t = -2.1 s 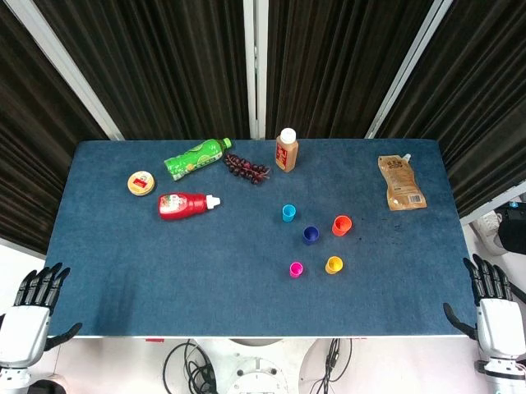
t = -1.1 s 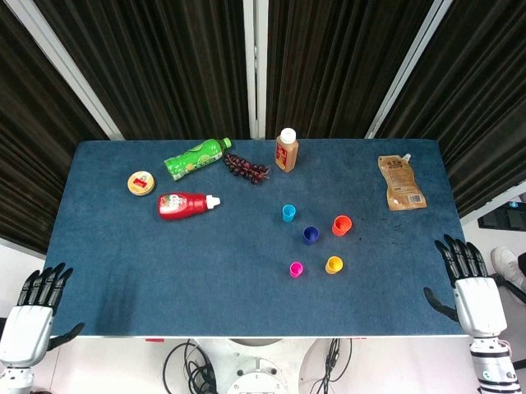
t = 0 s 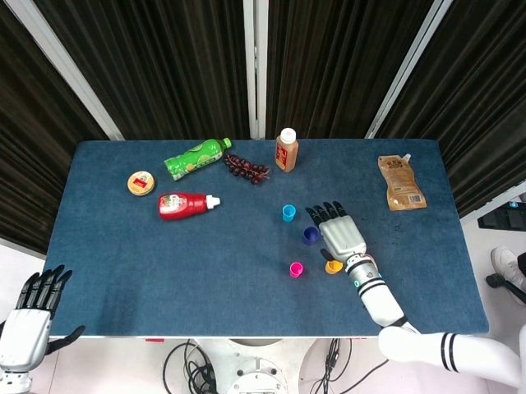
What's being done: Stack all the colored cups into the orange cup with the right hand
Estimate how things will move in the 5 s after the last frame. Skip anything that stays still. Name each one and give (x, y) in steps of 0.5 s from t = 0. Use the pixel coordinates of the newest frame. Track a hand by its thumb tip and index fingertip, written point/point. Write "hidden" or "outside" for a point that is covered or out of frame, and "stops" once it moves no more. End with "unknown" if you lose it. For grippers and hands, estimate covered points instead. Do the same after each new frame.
dark blue cup: (311, 236) (311, 236) (311, 236) (311, 236) (326, 221) (346, 218) (344, 223) stops
right robot hand: (322, 250)/(307, 208) (317, 253)/(304, 217) (315, 248)/(305, 222) (314, 245)/(307, 226) (329, 230)/(324, 211) (349, 227)/(345, 208) (352, 238)/(345, 211) (358, 256)/(345, 211) (345, 282)/(330, 243) (337, 276)/(326, 249) (336, 273)/(328, 253)

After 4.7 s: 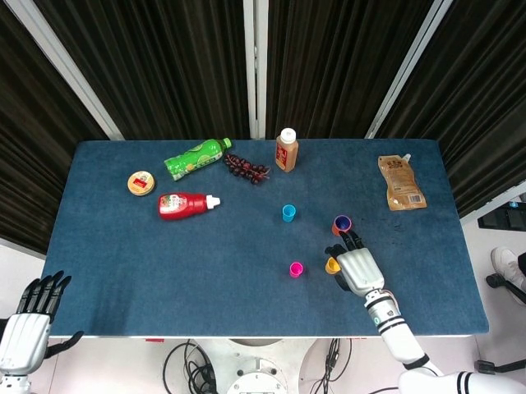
yellow cup: (334, 265) (334, 263) (340, 240) (344, 222) stops
light blue cup: (288, 213) (288, 213) (288, 213) (288, 213) (288, 213) (288, 213) (288, 213) (288, 213) (288, 212) (294, 202) (334, 209)
left robot hand: (83, 332)/(71, 277) (81, 332)/(68, 277) (81, 332)/(68, 277) (80, 332)/(68, 277) (79, 332)/(67, 277) (80, 332)/(67, 277) (77, 333)/(62, 278) (73, 332)/(58, 277) (72, 332)/(57, 277) (71, 332)/(57, 277) (78, 330)/(64, 275)
right robot hand: (336, 275)/(326, 251) (335, 272)/(330, 254) (341, 248)/(337, 231) (346, 230)/(343, 212) (342, 230)/(339, 205) (319, 226)/(311, 184) (296, 225)/(286, 187) (290, 222)/(282, 194) (289, 220)/(283, 199) (292, 209)/(289, 190) (334, 216)/(332, 196)

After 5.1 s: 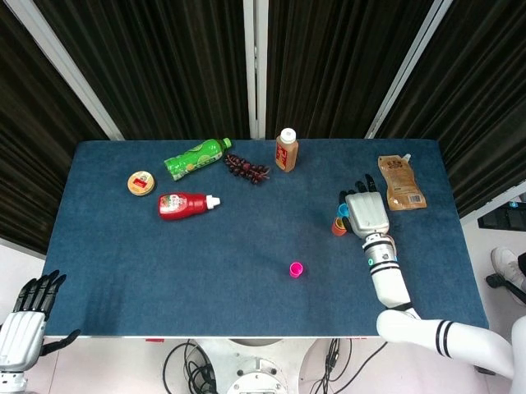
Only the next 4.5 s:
light blue cup: (344, 211) (344, 220) (342, 222) (342, 222) (342, 222) (342, 222) (342, 222) hidden (342, 222) (342, 222)
pink cup: (296, 269) (296, 269) (296, 269) (296, 269) (296, 269) (296, 270) (297, 267) (322, 229) (339, 217) (341, 220)
right robot hand: (344, 218)/(342, 198) (344, 227)/(340, 209) (337, 231)/(326, 187) (313, 273)/(291, 233) (303, 277)/(286, 250) (298, 278)/(285, 257) (298, 274)/(288, 255) (323, 236)/(319, 218) (340, 224)/(338, 204) (342, 227)/(339, 208)

